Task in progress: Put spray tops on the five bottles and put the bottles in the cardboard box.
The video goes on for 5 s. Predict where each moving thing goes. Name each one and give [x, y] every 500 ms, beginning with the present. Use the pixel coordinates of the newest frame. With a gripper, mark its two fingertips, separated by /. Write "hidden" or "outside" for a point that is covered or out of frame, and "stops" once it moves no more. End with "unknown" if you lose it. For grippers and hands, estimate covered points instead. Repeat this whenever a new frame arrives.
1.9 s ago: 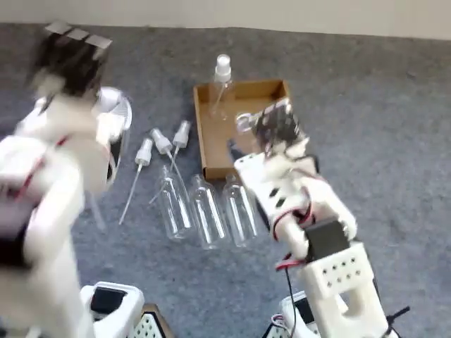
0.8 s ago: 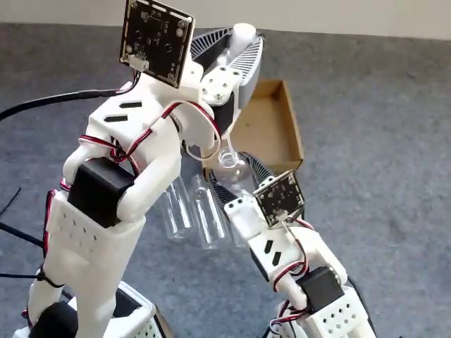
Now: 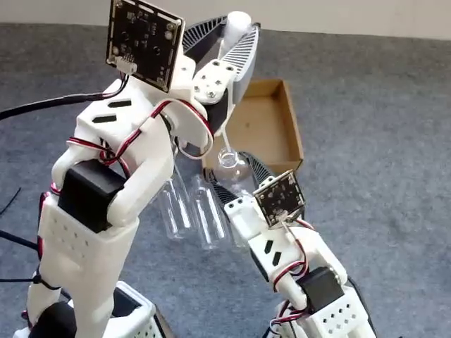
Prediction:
clear plastic bottle: [235, 187] [235, 187] [241, 188] [241, 188] [242, 189] [242, 189] [242, 189] [246, 187] [253, 173] [206, 138] [198, 157]
white spray top with tube: [227, 70] [235, 92] [235, 139] [235, 148] [234, 156] [234, 159] [234, 159] [238, 157] [249, 137] [199, 99] [190, 121]
left gripper: [229, 17]/[258, 25] [237, 46]/[260, 54] [233, 108]/[254, 117] [219, 108]/[243, 116] [206, 109]/[232, 115] [210, 105]/[234, 112] [217, 109]/[238, 117] [206, 113]/[224, 120] [163, 115]/[189, 119] [162, 168]/[191, 174] [165, 162]/[195, 182]
right gripper: [209, 171]/[243, 152] [209, 171]/[244, 152] [214, 171]/[249, 154] [214, 171]/[249, 153] [214, 170]/[249, 153] [214, 170]/[249, 153] [214, 170]/[249, 153] [218, 167]/[253, 152] [228, 150]/[264, 138] [183, 127]/[218, 113] [175, 145]/[209, 131]

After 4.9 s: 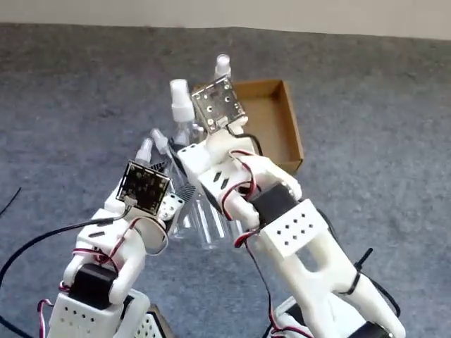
clear plastic bottle: [193, 155] [217, 163] [237, 136] [258, 109] [266, 97] [264, 98] [264, 99] [264, 99] [264, 99] hidden [264, 99]
white spray top with tube: [185, 117] [210, 135] [236, 111] [262, 86] [272, 74] [269, 76] [268, 76] hidden hidden hidden [268, 76]
left gripper: [166, 163]/[195, 184] [161, 159]/[195, 171] [157, 160]/[189, 170] [153, 161]/[183, 168] [151, 162]/[180, 168] [151, 162]/[180, 168] [151, 162]/[180, 168] [151, 162]/[180, 168] [152, 163]/[181, 168] [152, 163]/[179, 168] [148, 162]/[175, 165]
right gripper: [170, 143]/[204, 129] [195, 151]/[229, 139] [220, 123]/[251, 115] [245, 94]/[274, 91] [254, 79]/[283, 80] [250, 81]/[282, 79] [247, 85]/[292, 79] [251, 74]/[300, 70] [250, 84]/[297, 80] [237, 133]/[279, 127] [226, 185]/[262, 177]

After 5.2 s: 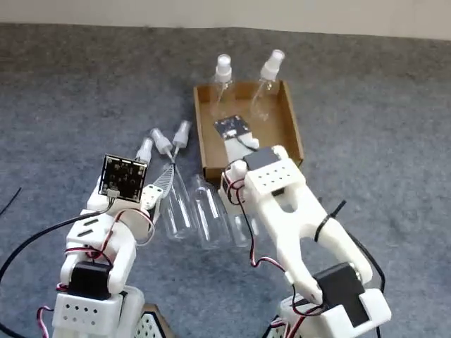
clear plastic bottle: [240, 212] [292, 216] [345, 221] [373, 214] [379, 207] [382, 207] [383, 206] [383, 206] [383, 206] [383, 206] [390, 200]
left gripper: [147, 161]/[173, 164] [147, 161]/[173, 164] [147, 161]/[173, 164] [147, 161]/[173, 164] [147, 161]/[173, 164] [147, 161]/[173, 164] [147, 161]/[173, 164] [147, 161]/[173, 164] [147, 161]/[173, 164] [147, 161]/[173, 164] [133, 158]/[160, 161]
right gripper: [221, 206]/[256, 197] [276, 209]/[309, 207] [330, 213]/[363, 217] [358, 206]/[390, 214] [362, 196]/[395, 205] [362, 190]/[399, 201] [361, 192]/[400, 203] [362, 198]/[401, 203] [362, 203]/[399, 202] [363, 206]/[394, 203] [370, 186]/[402, 186]

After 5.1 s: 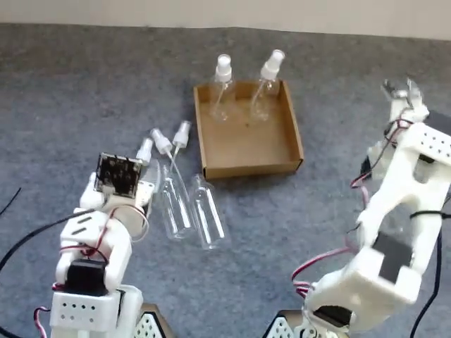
clear plastic bottle: [392, 199] [338, 173] [296, 210] [295, 213] [263, 207] [230, 200] [219, 200] [223, 203] [227, 206] [240, 200] [244, 197]
white spray top with tube: [137, 173] [137, 173] [137, 173] [137, 173] [137, 158] [137, 143] [157, 133] [189, 126] [222, 119] [235, 133] [237, 154]
left gripper: [130, 158]/[156, 160] [103, 146]/[128, 149] [121, 144]/[146, 148] [136, 150]/[152, 153] [135, 127]/[156, 132] [134, 104]/[160, 111] [154, 91]/[182, 100] [187, 85]/[215, 95] [220, 80]/[249, 90] [228, 100]/[256, 109] [225, 122]/[258, 137]
right gripper: [372, 180]/[404, 182] [317, 161]/[351, 155] [273, 208]/[307, 196] [271, 211]/[306, 199] [238, 199]/[272, 184] [206, 186]/[239, 169] [195, 184]/[227, 164] [197, 188]/[229, 167] [200, 193]/[230, 170] [215, 187]/[244, 166] [220, 184]/[249, 164]

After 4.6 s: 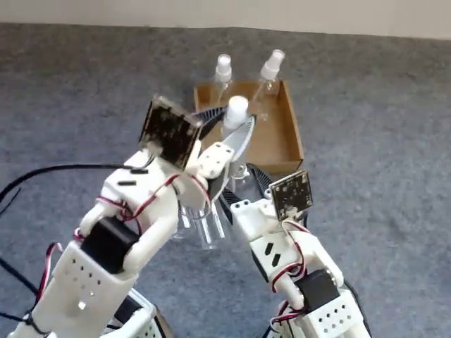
clear plastic bottle: [244, 197] [244, 197] [244, 197] [244, 197] [248, 191] [246, 173] [230, 156] [214, 139] [204, 149] [195, 158] [240, 137]
white spray top with tube: [235, 138] [238, 157] [240, 170] [241, 172] [250, 165] [251, 143] [231, 119] [211, 95] [202, 105] [192, 115] [242, 101]
left gripper: [227, 108]/[254, 115] [224, 125]/[259, 142] [222, 132]/[252, 147] [225, 129]/[243, 134] [216, 125]/[236, 136] [185, 121]/[212, 137] [175, 135]/[206, 152] [166, 149]/[199, 166] [166, 153]/[200, 174] [166, 156]/[201, 181] [156, 155]/[194, 174]
right gripper: [220, 184]/[249, 164] [219, 184]/[249, 164] [218, 183]/[249, 164] [218, 183]/[250, 164] [226, 172]/[260, 157] [228, 147]/[266, 139] [209, 131]/[246, 122] [190, 115]/[227, 106] [180, 124]/[217, 112] [170, 132]/[207, 118] [220, 110]/[254, 104]

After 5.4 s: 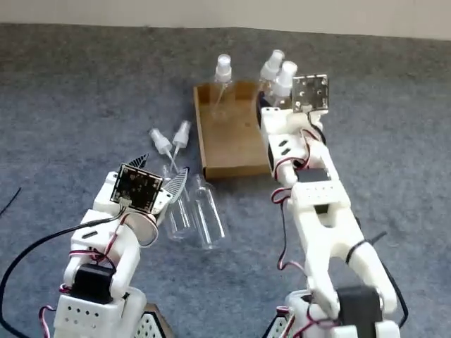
white spray top with tube: [282, 89] [280, 95] [279, 101] [284, 101] stops
clear plastic bottle: [209, 213] [209, 213] [209, 213] [209, 213] [209, 213] [209, 213] [209, 213] [210, 219] [260, 220] [359, 206] [370, 208]
left gripper: [149, 154]/[188, 168] [149, 154]/[188, 168] [149, 154]/[188, 168] [148, 153]/[188, 167] [146, 153]/[187, 167] [116, 148]/[157, 158] [65, 142]/[103, 145] [56, 141]/[90, 143] [81, 130]/[114, 131] [135, 120]/[164, 120] [140, 135]/[165, 131]
right gripper: [260, 92]/[292, 93] [260, 99]/[291, 99] [261, 106]/[291, 106] [265, 105]/[307, 105] [269, 93]/[323, 95] [238, 115]/[286, 112] [184, 188]/[220, 172] [190, 209]/[221, 194] [241, 207]/[271, 199] [340, 192]/[372, 194] [354, 197]/[385, 204]

